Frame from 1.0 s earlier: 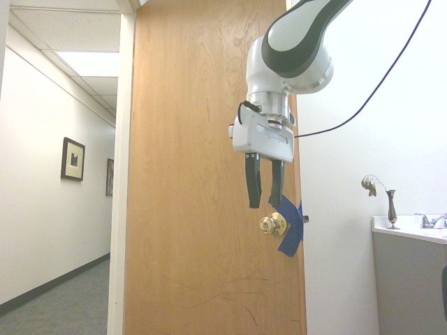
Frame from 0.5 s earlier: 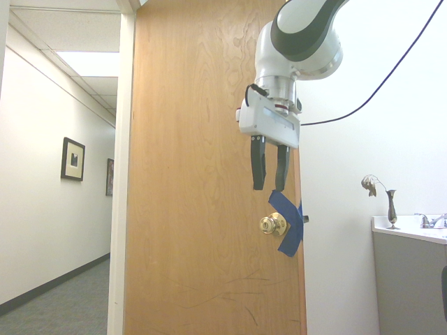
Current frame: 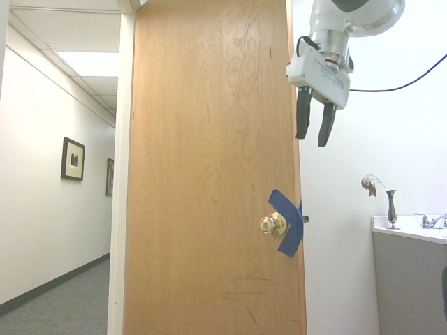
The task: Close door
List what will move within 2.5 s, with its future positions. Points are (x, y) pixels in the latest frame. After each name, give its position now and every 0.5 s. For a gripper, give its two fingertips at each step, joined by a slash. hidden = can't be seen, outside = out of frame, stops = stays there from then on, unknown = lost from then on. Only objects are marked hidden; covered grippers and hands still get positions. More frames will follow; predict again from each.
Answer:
robot gripper: (301, 137)/(322, 146) (318, 139)/(342, 146) (320, 154)/(345, 159) (309, 164)/(334, 170) (308, 159)/(333, 164) (296, 169)/(321, 174)

